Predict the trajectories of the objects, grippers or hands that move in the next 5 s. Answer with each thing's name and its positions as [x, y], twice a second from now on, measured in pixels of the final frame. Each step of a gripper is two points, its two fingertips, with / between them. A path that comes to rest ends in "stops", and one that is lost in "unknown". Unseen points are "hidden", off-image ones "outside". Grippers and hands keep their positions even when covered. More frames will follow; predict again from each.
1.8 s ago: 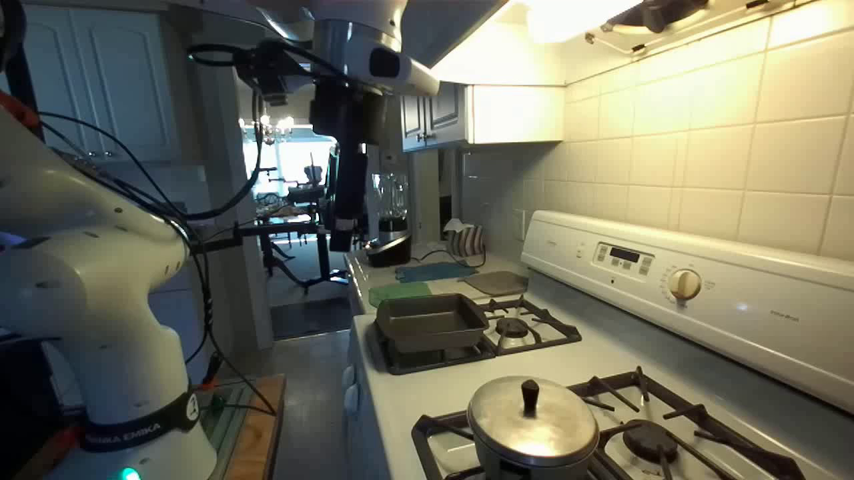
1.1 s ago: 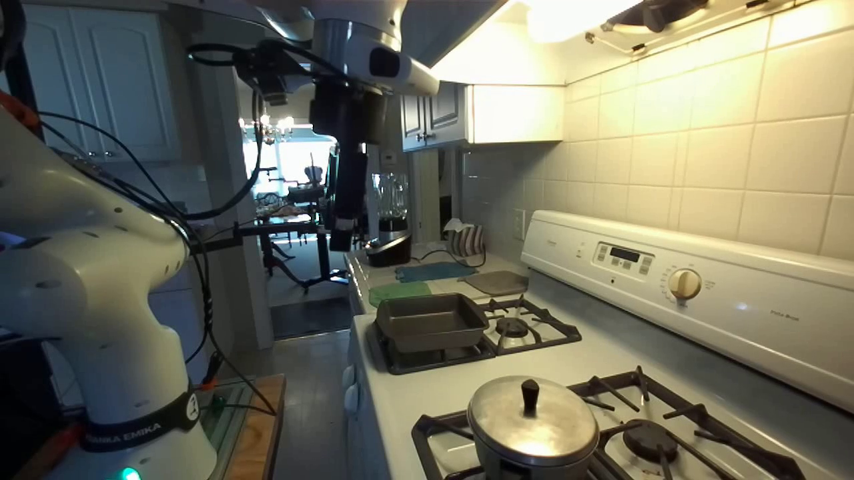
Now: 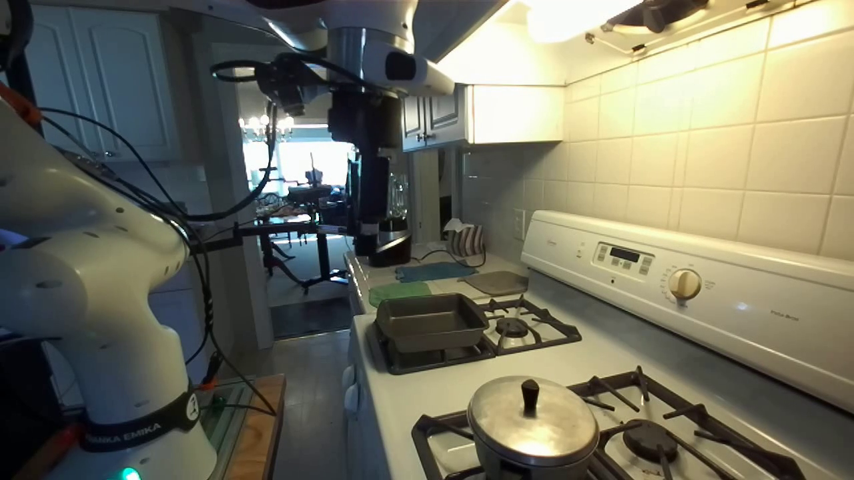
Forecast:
gripper: [364, 255]/[356, 237] [417, 277]/[396, 261] [436, 297]/[409, 282] [441, 315]/[416, 299] [440, 325]/[418, 306] [441, 325]/[418, 306] [452, 324]/[430, 306] [446, 336]/[424, 318] [444, 346]/[423, 330] [443, 353]/[433, 346] [450, 347]/[448, 345]

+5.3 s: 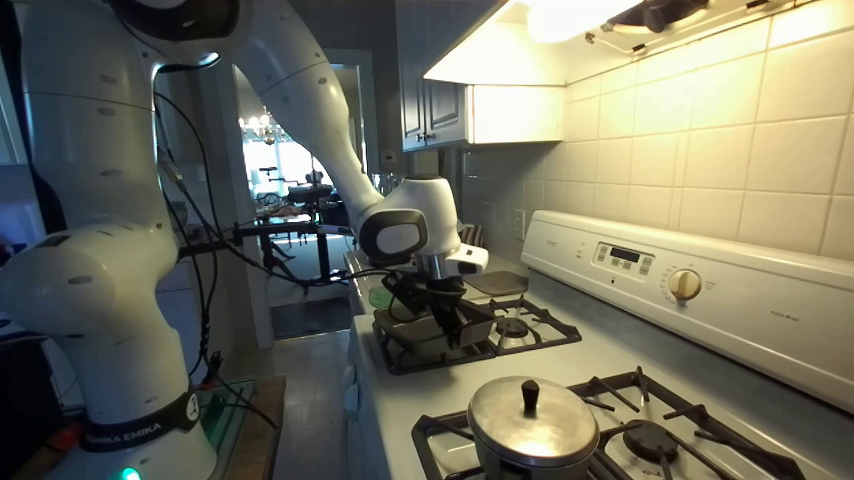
dark square baking pan: [434, 327] [458, 328] [475, 329] [488, 330] [510, 332] [543, 336] [571, 342] [595, 348] [621, 356] [641, 364] [653, 379]
gripper: [456, 349]/[455, 347] [479, 351]/[478, 349] [485, 361]/[484, 359] [499, 361]/[498, 359] [517, 363]/[516, 360] [544, 370]/[543, 367] [570, 374]/[569, 371] [595, 385]/[593, 381] [624, 397]/[622, 394] [647, 405]/[645, 402] [668, 425]/[665, 421]

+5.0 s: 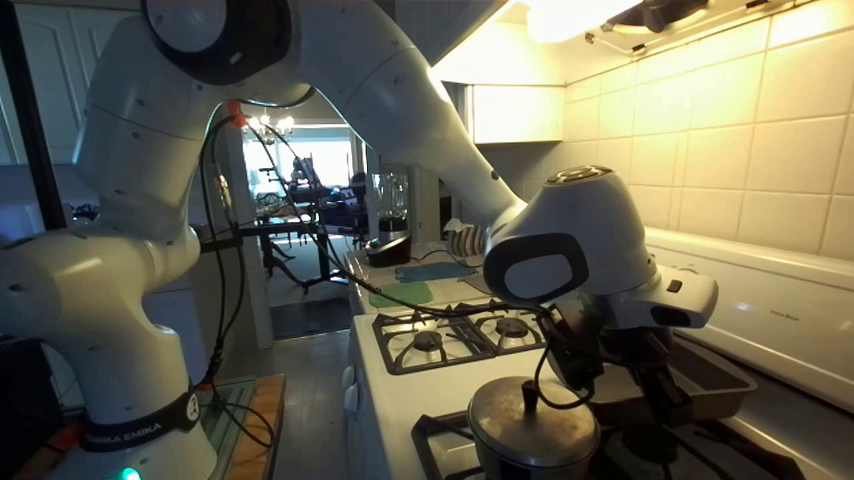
dark square baking pan: [653, 379] [665, 393] [670, 400] stops
gripper: [668, 425]/[665, 421] [693, 446]/[689, 442] [703, 462]/[699, 458] [709, 468]/[705, 463] outside/[693, 458] [735, 479]/[684, 426] [670, 410]/[629, 365] [559, 364]/[534, 327] [527, 369]/[500, 339] [537, 378]/[507, 349] [541, 389]/[512, 358]

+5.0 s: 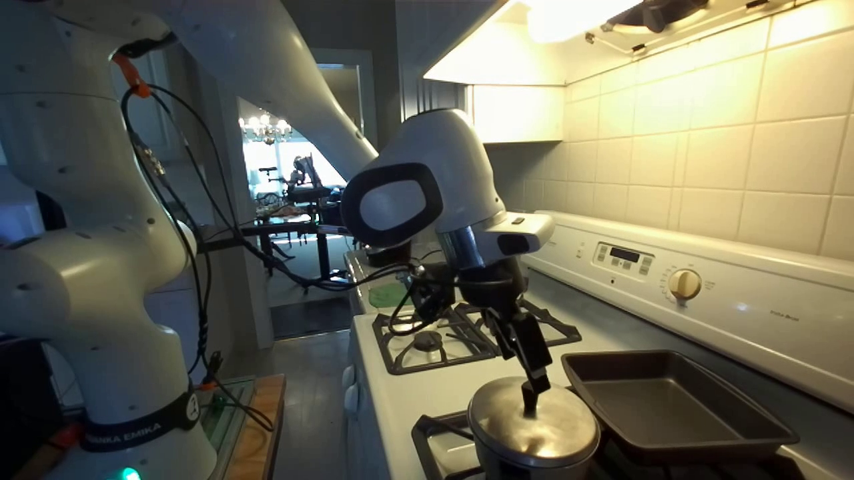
steel lid with black knob: [532, 417] [532, 417] [533, 418] [534, 416] [533, 404] [532, 392] [528, 407] [522, 430] [521, 452] [543, 471] [564, 477]
gripper: [541, 389]/[512, 358] [541, 405]/[516, 372] [538, 406]/[527, 390] [537, 405]/[531, 395] [539, 390]/[533, 380] [536, 373]/[529, 364] [530, 386]/[526, 375] [517, 424]/[517, 407] [514, 458]/[517, 436] outside outside

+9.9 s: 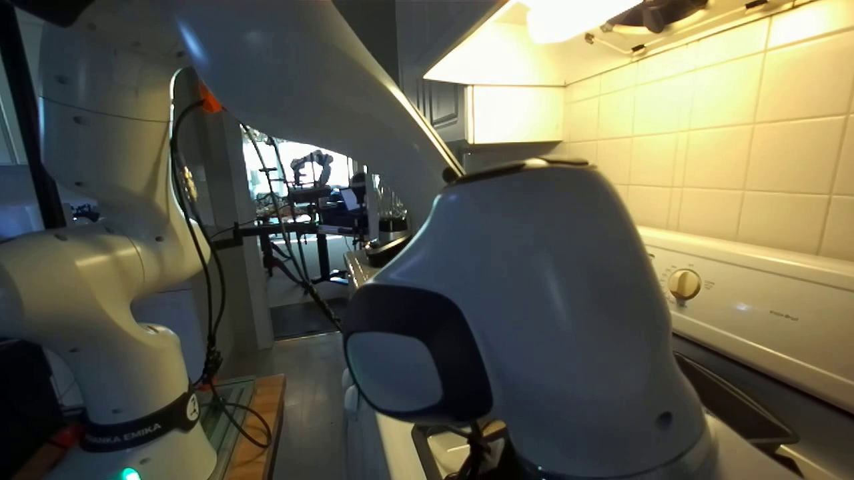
steel saucepan: hidden hidden [532, 440] [532, 440] [532, 440] [532, 440] [532, 440] [532, 440] [534, 440] [543, 443] [554, 445]
gripper: outside outside outside outside/[490, 455] outside/[477, 457] outside/[468, 474] outside/[464, 470] outside/[470, 467] outside outside outside

